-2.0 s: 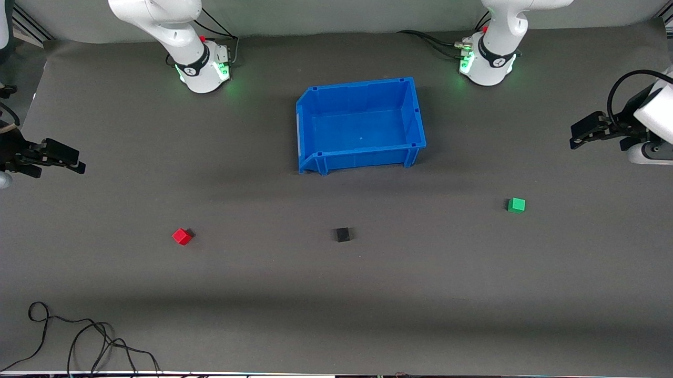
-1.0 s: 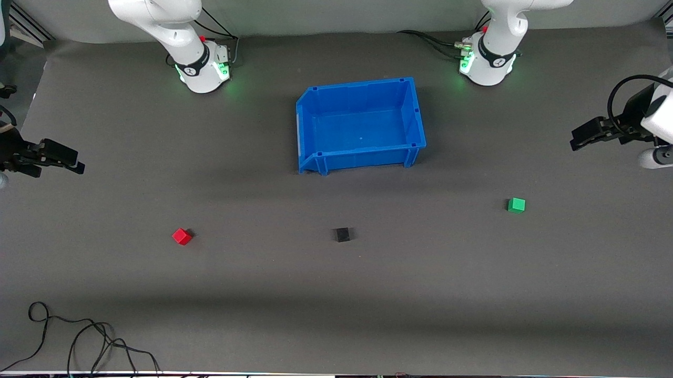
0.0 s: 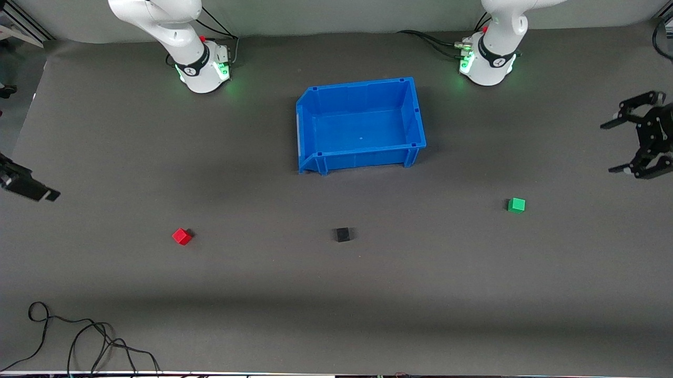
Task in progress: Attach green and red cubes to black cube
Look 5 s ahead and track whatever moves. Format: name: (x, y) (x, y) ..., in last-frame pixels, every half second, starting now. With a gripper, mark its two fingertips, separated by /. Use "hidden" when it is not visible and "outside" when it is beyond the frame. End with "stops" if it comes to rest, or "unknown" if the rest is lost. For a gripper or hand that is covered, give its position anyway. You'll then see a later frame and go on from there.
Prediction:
green cube: (516, 205) (516, 205) (516, 205) (516, 205) (516, 205) (516, 205) (516, 207) (516, 212) (512, 220) (471, 229) (423, 232)
robot's left gripper: (612, 169)/(604, 129) (598, 193)/(582, 158) (561, 202)/(552, 172) (538, 215)/(533, 189) (520, 217)/(519, 191) (520, 220)/(518, 195) (521, 222)/(520, 201) (521, 219)/(520, 209) (519, 229)/(518, 218) (476, 238)/(474, 225) (424, 238)/(421, 227)
robot's right gripper: (30, 176)/(57, 196) (78, 199)/(98, 223) (125, 223)/(147, 242) (148, 236)/(171, 252) (158, 239)/(180, 254) (167, 239)/(189, 254) (171, 237)/(192, 252) (175, 238)/(191, 250) (177, 239)/(190, 249) (180, 240)/(189, 246) (174, 236)/(193, 249)

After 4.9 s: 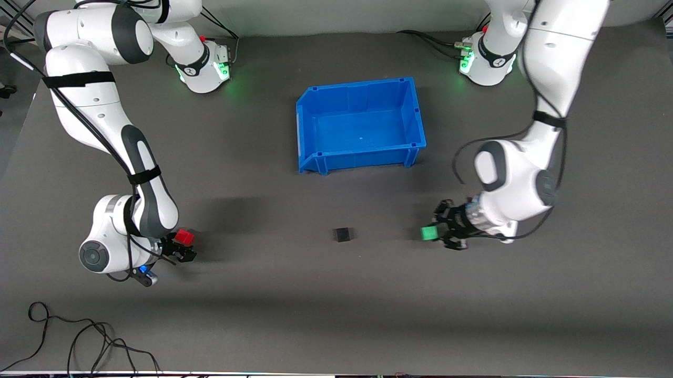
red cube: (184, 237) (184, 236) (184, 236) (184, 236) (183, 235) (180, 241) (166, 264) (179, 274) (217, 270) (257, 261) (283, 256)
green cube: (429, 233) (381, 224) (366, 233) (358, 235) (354, 233) stops
robot's left gripper: (432, 239)/(428, 228) (385, 230)/(382, 219) (368, 242)/(366, 231) (361, 242)/(360, 231) (357, 240)/(356, 229) (352, 239)/(351, 228) (352, 239)/(350, 229) (352, 240)/(350, 229) (364, 251)/(360, 224) (411, 258)/(412, 228) (463, 248)/(474, 219)
robot's right gripper: (175, 236)/(192, 248) (171, 236)/(192, 251) (174, 233)/(195, 247) (179, 235)/(193, 244) (180, 234)/(191, 241) (177, 240)/(187, 247) (163, 263)/(169, 274) (174, 273)/(175, 286) (221, 266)/(221, 280) (257, 259)/(258, 272) (285, 251)/(284, 264)

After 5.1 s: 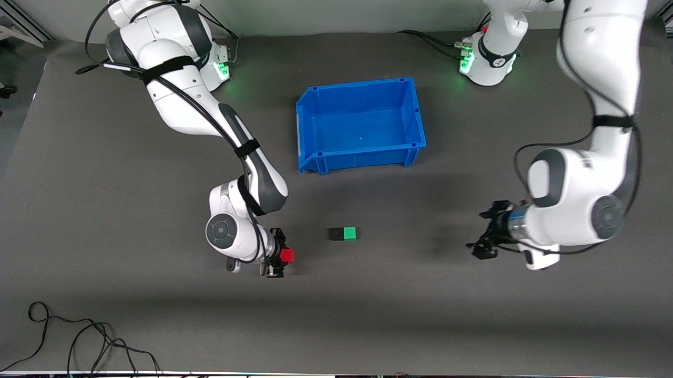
red cube: (286, 255) (306, 249) (317, 243) (324, 239) stops
robot's left gripper: (470, 245)/(482, 217) (511, 228)/(533, 205) (540, 222)/(572, 208) (571, 191)/(610, 188) (565, 163)/(606, 163) (560, 143)/(603, 144) (557, 145)/(601, 146) (561, 141)/(606, 144) (568, 141)/(613, 144) stops
robot's right gripper: (287, 251)/(286, 264) (307, 244)/(306, 257) (317, 239)/(316, 251) (326, 233)/(325, 246) (327, 232)/(326, 246) (305, 242)/(303, 270) (254, 247)/(258, 278) (161, 238)/(172, 272) (136, 227)/(147, 261) (102, 229)/(126, 250) (38, 205)/(73, 209)

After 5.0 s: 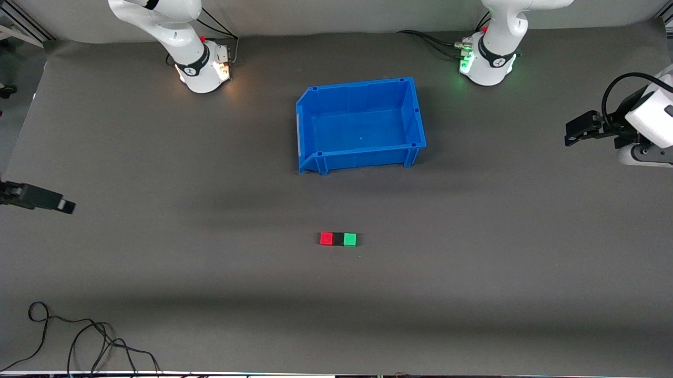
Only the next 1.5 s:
robot's right gripper: (38, 205)/(72, 209) (31, 182)/(63, 185) (39, 169)/(75, 170) (38, 171)/(75, 172)

